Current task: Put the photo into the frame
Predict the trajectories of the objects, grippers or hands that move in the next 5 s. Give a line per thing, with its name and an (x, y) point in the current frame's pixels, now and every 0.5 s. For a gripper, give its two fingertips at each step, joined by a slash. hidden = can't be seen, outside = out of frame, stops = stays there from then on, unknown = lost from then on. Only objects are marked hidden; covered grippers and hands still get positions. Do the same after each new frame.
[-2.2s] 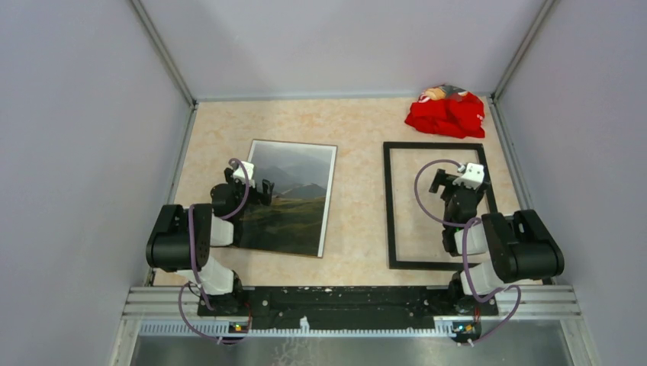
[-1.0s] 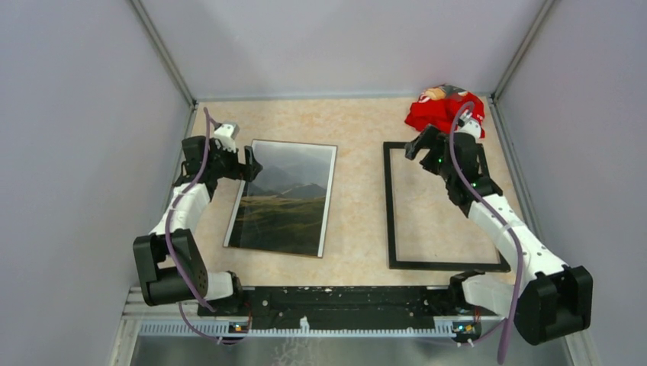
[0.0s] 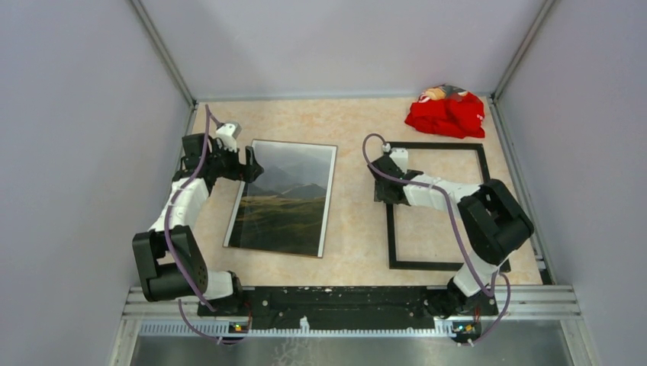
wooden picture frame: (441, 203) (432, 204) (396, 181) (363, 179) (366, 178) (379, 176) (380, 176) (376, 176) (388, 177) (405, 178) (412, 179)
robot's left gripper: (240, 164)/(262, 169) (244, 163)/(265, 169) (256, 167)/(276, 175) (269, 165)/(289, 177) (286, 152)/(305, 166) (307, 143)/(327, 159) (308, 142)/(329, 158) (343, 135)/(364, 153) (355, 133)/(375, 151) (344, 151)/(365, 169) (335, 154)/(356, 171)
robot's right gripper: (384, 195)/(400, 196) (382, 195)/(387, 195) (355, 154)/(360, 155) (336, 145)/(339, 148) (351, 136)/(353, 140) (390, 130)/(394, 145) (405, 133)/(410, 149) (410, 127)/(416, 144) (403, 137)/(412, 152) (416, 146)/(426, 154) (435, 156)/(449, 162)

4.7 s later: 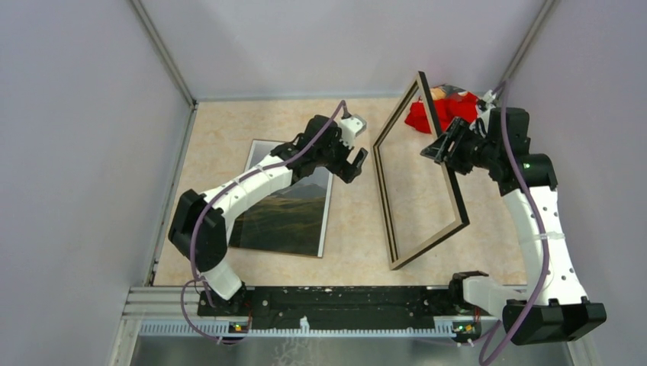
wooden picture frame: (412, 178) (412, 180) (399, 178) (385, 181) (382, 183) (382, 187) (382, 192) (382, 194) (388, 195) (396, 197) (398, 198)
robot's left gripper: (340, 154)/(360, 171) (329, 156)/(351, 173) (303, 150)/(326, 163) (293, 153)/(316, 165) (294, 154)/(317, 167) (292, 155)/(315, 167) (287, 151)/(310, 162) (246, 156)/(270, 164) (231, 179)/(254, 190) (232, 177)/(255, 188) (231, 160)/(254, 172)
robot's right gripper: (423, 152)/(435, 159) (442, 169)/(449, 172) (436, 179)/(441, 181) (422, 186)/(428, 187) (430, 204)/(435, 205) (427, 214)/(442, 215) (391, 177)/(414, 181) (330, 178)/(349, 179) (338, 183)/(344, 183) (345, 192)/(351, 191) (339, 191)/(357, 188)

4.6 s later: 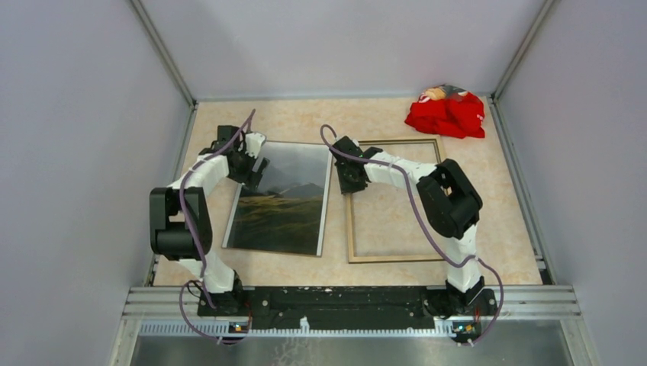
robot's left gripper: (234, 174)/(257, 185) (223, 160)/(247, 171) (202, 171)/(227, 179) (208, 178)/(232, 185) (209, 178)/(233, 184) (206, 177)/(230, 182) (211, 174)/(234, 182) (211, 173)/(234, 182) (211, 173)/(234, 182) (212, 174)/(235, 182) (216, 176)/(239, 183)
robot's right gripper: (345, 193)/(351, 192) (333, 182)/(354, 179) (305, 174)/(325, 174) (312, 188)/(332, 189) (306, 184)/(324, 188) (303, 184)/(320, 188) (306, 185)/(325, 187) (305, 192)/(324, 189) (303, 189)/(322, 187) (294, 171)/(310, 176) (297, 171)/(301, 173)

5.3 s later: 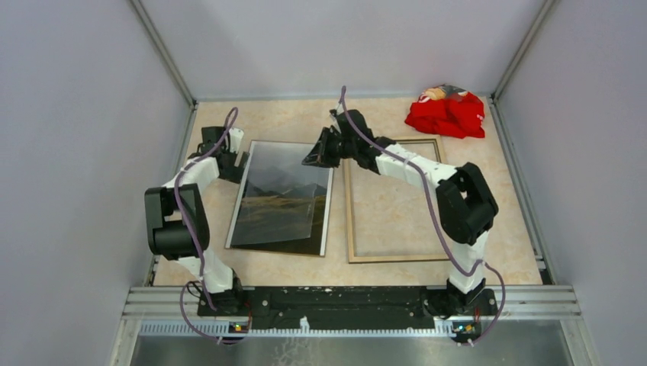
wooden picture frame: (398, 198) (398, 198) (398, 198) (397, 199) (391, 206) (371, 198) (375, 201) stops
landscape photo: (284, 196) (284, 196) (284, 196) (284, 196) (282, 195) (269, 190) stops
clear plastic sheet: (280, 185) (402, 176) (422, 175) (428, 175) (421, 173) (416, 170) (411, 167) (407, 167) (392, 171) (379, 189) (381, 195)
robot's left gripper: (210, 170)/(235, 178) (274, 148)/(296, 164) (340, 183)/(358, 199) (345, 193)/(353, 199) (336, 191)/(342, 195) (316, 185)/(325, 191) (321, 195)/(333, 203) (320, 204)/(336, 215) (286, 169)/(302, 175) (288, 177)/(301, 183) (305, 187)/(315, 194)
robot's right gripper: (304, 161)/(304, 162) (406, 133)/(407, 133) (443, 155)/(443, 155) (446, 157)/(446, 157) (435, 159)/(435, 159) (431, 156)/(431, 156) (427, 153)/(428, 153) (424, 153)/(424, 153) (409, 136)/(409, 136) (398, 176)/(398, 176) (405, 182)/(405, 182)

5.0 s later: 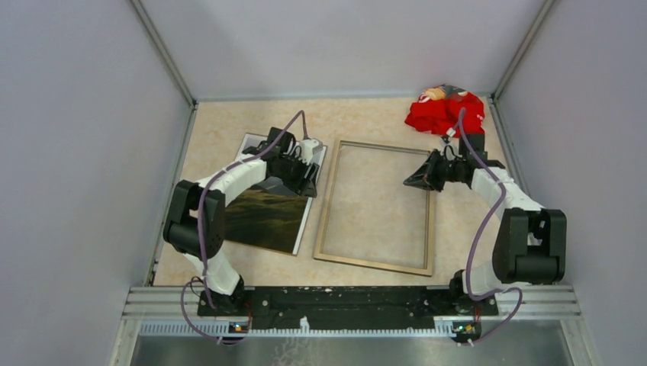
clear plastic sheet: (381, 195) (381, 195) (381, 197) (381, 197) (380, 196) (377, 189) (376, 185) stops
robot's left gripper: (305, 188)/(316, 195) (311, 193)/(320, 199) (313, 195)/(322, 201) (315, 197)/(323, 203) (318, 199)/(324, 204) stops
robot's right gripper: (405, 182)/(405, 182) (408, 182)/(408, 182) (410, 185)/(410, 185) (412, 182)/(412, 182) (410, 181)/(410, 181) (402, 169)/(402, 169) (398, 162)/(399, 163) (394, 159)/(394, 159) stops

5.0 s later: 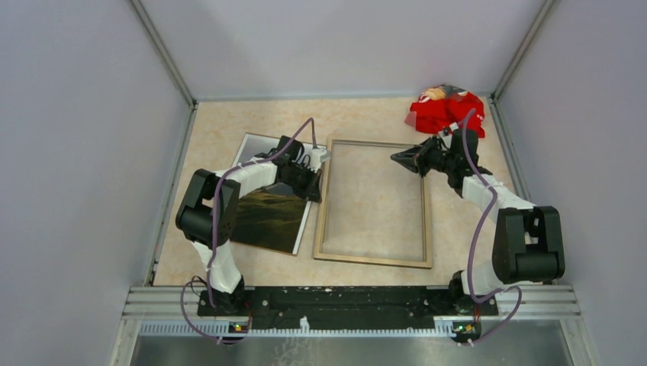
robot's right gripper: (391, 157)/(391, 157) (396, 154)/(396, 154) (397, 158)/(397, 158) (402, 167)/(402, 167) (404, 170)/(404, 170) (403, 166)/(403, 166) (402, 167)/(402, 167) (402, 164)/(402, 164) (403, 169)/(403, 169) (405, 171)/(405, 172) (405, 176)/(405, 176)

